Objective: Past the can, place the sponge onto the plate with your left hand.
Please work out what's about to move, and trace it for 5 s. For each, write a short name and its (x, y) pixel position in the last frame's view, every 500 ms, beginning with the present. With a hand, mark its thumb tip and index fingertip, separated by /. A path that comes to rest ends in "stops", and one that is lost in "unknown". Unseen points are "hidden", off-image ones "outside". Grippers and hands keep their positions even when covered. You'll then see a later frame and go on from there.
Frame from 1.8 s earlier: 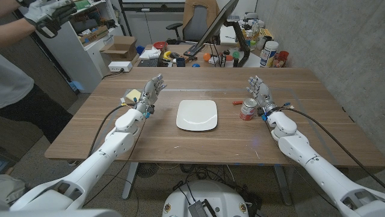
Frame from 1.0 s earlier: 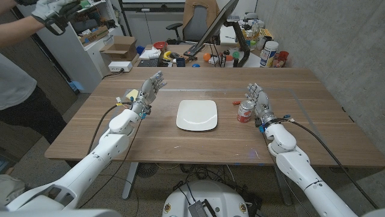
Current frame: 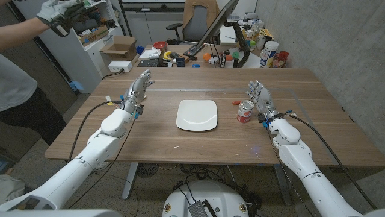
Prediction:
left robot hand: (154, 81)/(149, 70) (144, 76)/(143, 63) (140, 64)/(136, 55) (136, 56)/(130, 49) (132, 57)/(126, 48) (131, 58)/(122, 48) (133, 60)/(121, 50) (137, 64)/(125, 54) (141, 68)/(130, 59) (143, 75)/(132, 65) (146, 82)/(136, 73)
right robot hand: (246, 93)/(250, 83) (246, 93)/(250, 83) (246, 92)/(250, 83) (247, 92)/(250, 83) (247, 92)/(250, 83) (247, 93)/(250, 83) (245, 92)/(249, 83) (243, 92)/(247, 82) (242, 91)/(246, 81) (240, 90)/(244, 80) (238, 89)/(241, 79)
gloved human hand: (78, 2)/(88, 5) (80, 2)/(90, 5) (79, 1)/(90, 5) (79, 1)/(90, 5) (79, 2)/(90, 5) (80, 2)/(90, 5) (76, 1)/(84, 4) (73, 0)/(82, 4) (71, 0)/(80, 3) (64, 0)/(77, 2) (60, 0)/(73, 1)

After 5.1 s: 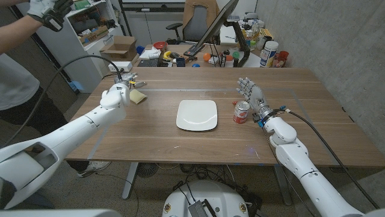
yellow sponge: (136, 96) (136, 96) (136, 95) (136, 94) (136, 91) (136, 89) (138, 85) (141, 78) (144, 71) (152, 68) (163, 67)
left robot hand: (146, 83)/(137, 75) (148, 90)/(140, 81) (146, 93)/(139, 84) (144, 95)/(138, 87) (140, 95)/(138, 88) (140, 94)/(138, 86) (143, 90)/(140, 82) (144, 84)/(141, 76) (146, 78)/(144, 69) (151, 74)/(150, 64) (161, 74)/(162, 64)
gloved human hand: (59, 0)/(73, 1) (58, 0)/(72, 1) (59, 0)/(73, 1) (60, 0)/(73, 2) (63, 0)/(75, 3) (66, 0)/(78, 3) (67, 0)/(79, 3) (65, 0)/(78, 2) (62, 0)/(76, 1) (59, 0)/(73, 1) (58, 0)/(71, 0)

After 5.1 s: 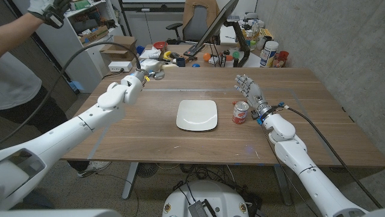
yellow sponge: (167, 67) (176, 71) (186, 75) (192, 80) (197, 86) (197, 92) (198, 98) (199, 104) (200, 109) (202, 112) (202, 114)
left robot hand: (164, 74)/(165, 64) (172, 76)/(175, 68) (180, 79)/(185, 71) (185, 83)/(192, 76) (190, 88)/(198, 81) (191, 93)/(197, 88) (191, 99)/(197, 94) (192, 105)/(197, 101) (193, 109)/(198, 105) (197, 112)/(199, 106) (201, 113)/(199, 106)
gloved human hand: (57, 0)/(70, 0) (57, 0)/(70, 0) (57, 0)/(70, 0) (58, 0)/(71, 0) (59, 0)/(72, 1) (61, 0)/(74, 1) (62, 0)/(75, 1) (63, 0)/(76, 1) stops

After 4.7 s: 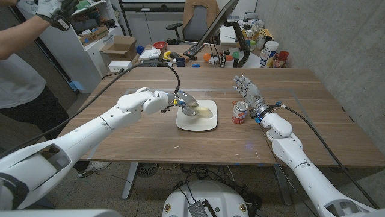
left robot hand: (198, 113)/(199, 107) (203, 112)/(200, 105) (203, 110)/(201, 103) (202, 105)/(201, 98) (201, 100)/(202, 92) (200, 94)/(201, 86) (200, 88)/(200, 79) (199, 80)/(199, 70) (198, 73)/(198, 62) (197, 68)/(198, 57) (197, 63)/(199, 52)

